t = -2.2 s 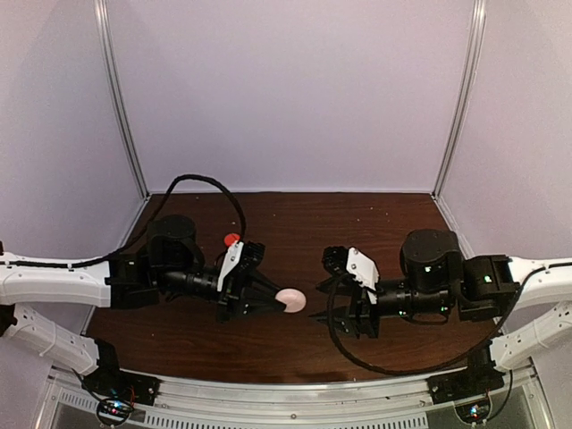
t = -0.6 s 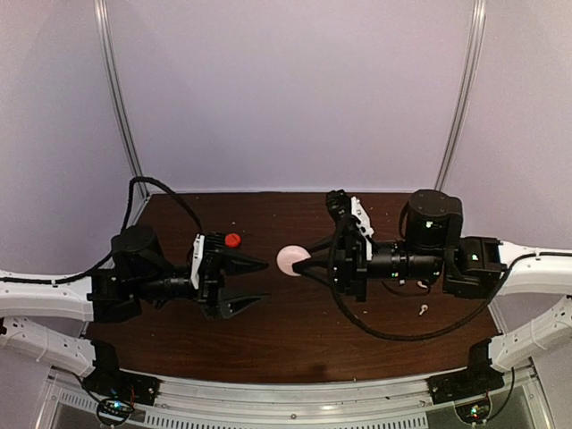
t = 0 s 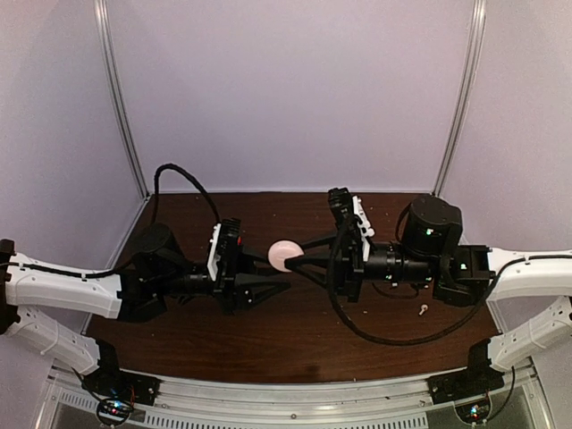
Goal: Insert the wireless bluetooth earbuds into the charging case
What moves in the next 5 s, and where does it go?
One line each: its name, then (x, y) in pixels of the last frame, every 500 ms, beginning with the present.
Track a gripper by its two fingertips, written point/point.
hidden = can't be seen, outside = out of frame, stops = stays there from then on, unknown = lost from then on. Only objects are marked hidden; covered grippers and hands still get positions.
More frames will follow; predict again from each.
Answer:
pink charging case: (285, 256) (286, 259) (289, 268) (290, 278) (290, 282) (290, 274) (291, 273) (291, 273) (292, 277) (293, 281) (292, 285)
robot's left gripper: (289, 267)/(289, 284) (290, 265)/(289, 274) (291, 274)/(290, 284) (292, 287)/(291, 297) (294, 282)/(292, 299) (297, 281)/(296, 289) (297, 279)/(296, 289) (298, 281)/(297, 291) (298, 286)/(297, 296) (298, 292)/(298, 301) (296, 293)/(296, 301)
robot's right gripper: (286, 262)/(288, 254) (286, 266)/(287, 257) (289, 285)/(292, 261) (289, 294)/(290, 280) (289, 291)/(290, 281) (289, 284)/(290, 274) (292, 286)/(296, 260) (298, 272)/(304, 248) (302, 263)/(311, 239) (351, 235)/(373, 223) (405, 275)/(428, 280)

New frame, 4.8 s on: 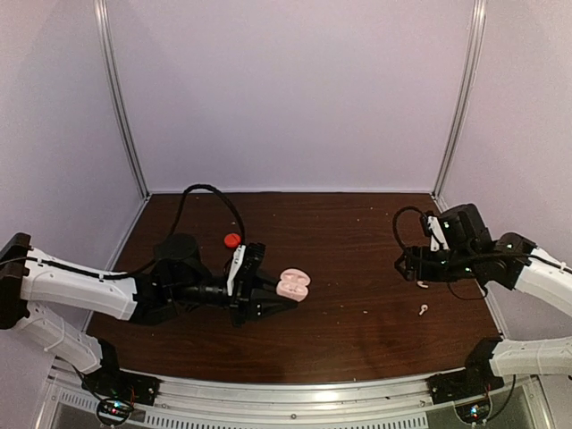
pink charging case: (293, 284) (288, 285) (285, 286) (284, 286) (284, 286) (279, 282) (275, 279) (258, 274) (247, 268) (243, 270) (242, 273)
pale pink earbud: (424, 309) (424, 309) (424, 309) (423, 309) (420, 307) (395, 294) (370, 281) (346, 312) (343, 340) (340, 343) hidden
robot's left gripper: (296, 294)/(296, 302) (292, 297)/(291, 306) (289, 295)/(288, 303) (288, 295)/(288, 303) (288, 294)/(287, 302) (284, 287)/(284, 295) (278, 288)/(278, 296) (257, 275)/(258, 282) (253, 276)/(254, 283) (248, 278)/(249, 285) (247, 279)/(248, 286)
robot's right gripper: (396, 265)/(421, 267) (413, 291)/(432, 297) (418, 303)/(432, 308) (423, 307)/(428, 309) (422, 307)/(423, 307) (419, 301)/(420, 301) (387, 262)/(388, 262) (350, 321)/(350, 321) (349, 344)/(349, 343) (342, 352)/(351, 340) (339, 351)/(346, 341)

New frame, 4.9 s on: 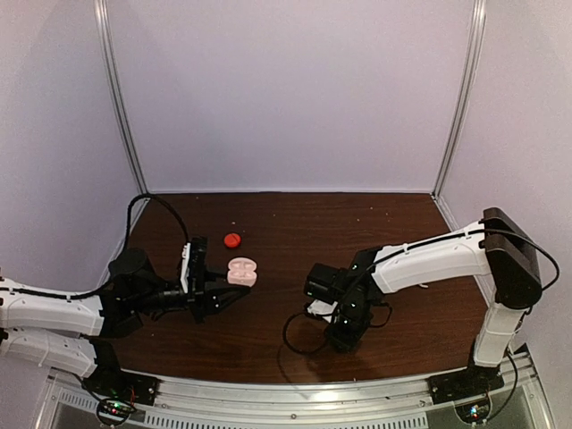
pink charging case: (242, 273) (240, 273) (240, 271) (244, 270) (247, 283) (248, 288) (247, 286) (248, 286) (248, 287) (247, 285) (247, 280)
pale pink earbud: hidden (347, 349) (333, 334) (309, 262) (262, 266) (243, 283) stops
robot's left gripper: (247, 280)/(248, 287) (246, 280)/(247, 288) (245, 278)/(246, 285) (249, 278)/(251, 285) (254, 289)/(254, 298) (256, 294)/(256, 304) (255, 291)/(255, 301) stops
robot's right gripper: (338, 351)/(346, 340) (340, 349)/(345, 343) (329, 330)/(332, 326) (308, 262)/(311, 259) (265, 266)/(267, 260) (243, 286)/(244, 281) (242, 284)/(243, 279) (245, 283)/(247, 278) (245, 285)/(247, 279) (245, 294)/(250, 278) (244, 285)/(249, 270)

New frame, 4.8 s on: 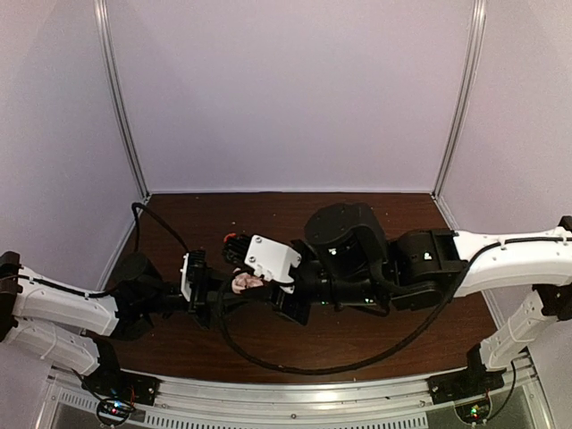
pale pink earbud: hidden hidden hidden hidden hidden hidden (423, 285) hidden (415, 271) (406, 273) (355, 296)
robot's right gripper: (244, 290)/(249, 272) (244, 278)/(245, 273) (244, 278)/(245, 276) (244, 282)/(246, 276) (261, 256)/(271, 236) (365, 236)/(383, 230) (399, 273)/(420, 272) (401, 282)/(422, 283) (405, 265)/(422, 266) (406, 267)/(410, 267) (346, 293)/(348, 292)

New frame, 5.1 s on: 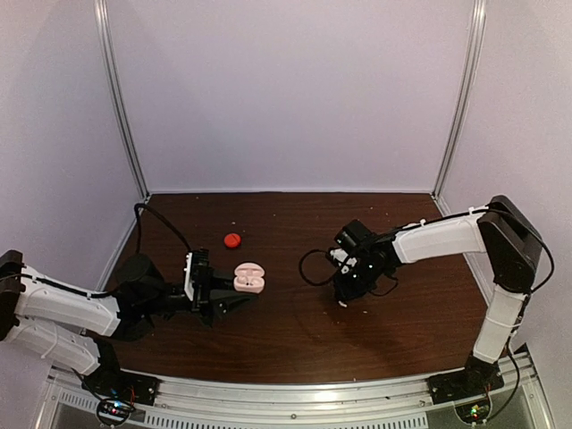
pale pink earbud: (341, 303) (331, 337) (326, 353) (326, 353) hidden hidden hidden hidden (328, 354) (328, 354) hidden
robot's right gripper: (337, 299)/(338, 298) (321, 340)/(326, 335) (318, 339)/(329, 329) (325, 356)/(337, 346) (312, 362)/(320, 353) (317, 361)/(324, 349) (316, 364)/(321, 350) (318, 357)/(323, 346) (318, 350)/(324, 337) (320, 354)/(326, 343) (323, 354)/(327, 347)

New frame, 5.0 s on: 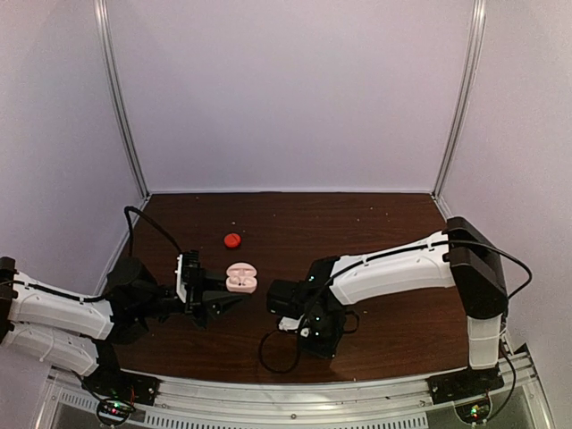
pink charging case: (241, 278) (241, 278) (231, 269) (227, 275) (232, 273) (229, 267) (227, 265) (225, 263) stops
pale pink earbud: (235, 281) (235, 281) (224, 273) (220, 280) (226, 277) (222, 272) (221, 269) (219, 267) stops
pale pink earbud: hidden hidden hidden (285, 239) (243, 250) (235, 256) (232, 258) stops
robot's left gripper: (249, 285)/(250, 294) (249, 285)/(250, 294) (240, 275)/(241, 284) (236, 280)/(237, 290) (243, 279)/(243, 289) (239, 270)/(239, 279) (238, 269)/(238, 279) (238, 269)/(238, 278) (240, 270)/(241, 280) (239, 267)/(239, 276) (237, 265)/(238, 274)
robot's right gripper: (323, 354)/(327, 347) (326, 352)/(327, 349) (305, 309)/(307, 306) (286, 243)/(288, 240) (243, 252)/(244, 248) (233, 261)/(235, 257) (227, 264)/(229, 260) (228, 262)/(230, 257) (226, 261)/(228, 257) (228, 258)/(231, 254) (228, 261)/(232, 254)

